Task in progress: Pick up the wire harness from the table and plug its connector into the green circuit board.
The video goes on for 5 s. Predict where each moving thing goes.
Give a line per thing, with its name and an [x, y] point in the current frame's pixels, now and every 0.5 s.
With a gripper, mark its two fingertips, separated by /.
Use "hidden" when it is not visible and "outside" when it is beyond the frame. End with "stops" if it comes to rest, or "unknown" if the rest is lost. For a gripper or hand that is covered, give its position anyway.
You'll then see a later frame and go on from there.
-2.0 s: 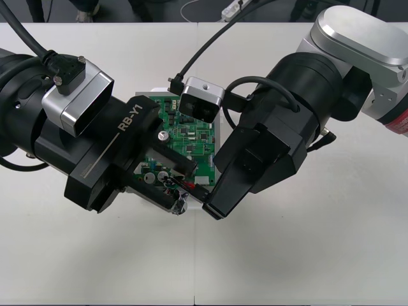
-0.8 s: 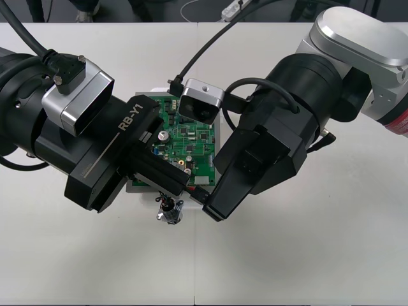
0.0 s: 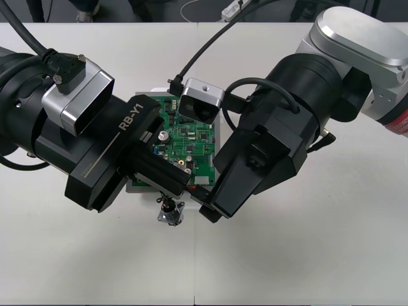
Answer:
wire harness with connectors: [178, 201] [178, 200] [175, 199] [152, 185] [120, 162] [99, 136] [81, 115] [68, 103] [67, 105] [77, 120] [86, 135]
robot's left gripper: [179, 194]/[180, 193] [180, 194]/[180, 193] [175, 190]/[175, 189] [143, 173]/[144, 173] [104, 141]/[105, 140] [86, 103]/[86, 102] [66, 81]/[66, 81] [52, 72]/[52, 72] [52, 81]/[52, 81] [76, 113]/[77, 113] [81, 126]/[81, 125]
robot's right gripper: [220, 211]/[209, 216] [229, 208]/[204, 218] [229, 208]/[204, 218] [229, 208]/[204, 218] [229, 208]/[205, 218] [245, 196]/[220, 206] [264, 181]/[237, 186] [262, 173]/[243, 160] [267, 166]/[253, 136] [269, 166]/[262, 127] [254, 156]/[253, 114]

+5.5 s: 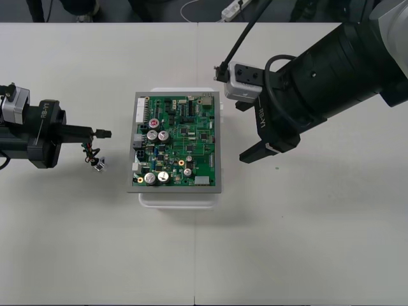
wire harness with connectors: [96, 150] [101, 156] [104, 157] [105, 157] [108, 159] [113, 157] [117, 157] [117, 157] [118, 157] stops
robot's left gripper: [89, 138]/[89, 138] [94, 144]/[94, 144] [96, 144]/[96, 144] [98, 146]/[98, 145] [100, 147]/[101, 147] [105, 146]/[105, 146] [109, 147]/[109, 147] [110, 148]/[110, 147] [112, 148]/[112, 148] [112, 148]/[112, 148] [115, 149]/[116, 148]
robot's right gripper: [243, 154]/[238, 108] [241, 157]/[234, 110] [231, 163]/[229, 116] [230, 159]/[229, 112] [230, 155]/[230, 108] [231, 157]/[233, 110] [227, 159]/[230, 113] [227, 159]/[230, 113] [224, 165]/[228, 119] [225, 163]/[229, 117] [226, 160]/[229, 114]

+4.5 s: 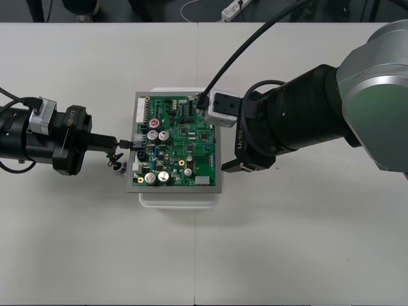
robot's left gripper: [112, 148]/[112, 148] [116, 149]/[116, 148] [117, 149]/[117, 148] [119, 149]/[119, 148] [119, 149]/[119, 148] [119, 149]/[119, 148] [116, 163]/[123, 134] [113, 171]/[124, 125] [98, 168]/[110, 122] [75, 164]/[87, 118] [66, 164]/[81, 119]
robot's right gripper: [225, 163]/[229, 117] [226, 160]/[229, 114] [225, 161]/[226, 114] [225, 161]/[226, 114] [225, 161]/[226, 114] [225, 161]/[226, 114] [225, 161]/[226, 114] [225, 162]/[226, 116] [225, 163]/[226, 116] [226, 165]/[226, 118] [253, 161]/[251, 112]

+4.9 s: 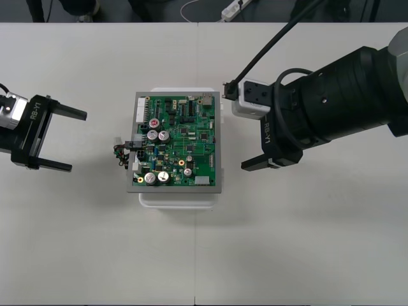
robot's left gripper: [68, 168]/[83, 122] [62, 153]/[76, 108] [57, 147]/[69, 97] [67, 141]/[72, 92] [73, 131]/[73, 80] [72, 127]/[71, 76] [75, 129]/[74, 79] [88, 143]/[91, 95] [98, 155]/[104, 107] stops
robot's right gripper: [244, 161]/[243, 112] [274, 161]/[269, 111] [294, 166]/[285, 116] [316, 155]/[300, 108] [325, 145]/[309, 100] [339, 137]/[330, 90] [350, 148]/[343, 102] [343, 149]/[339, 103] [345, 150]/[345, 107] [346, 151]/[346, 109] [347, 156]/[345, 112]

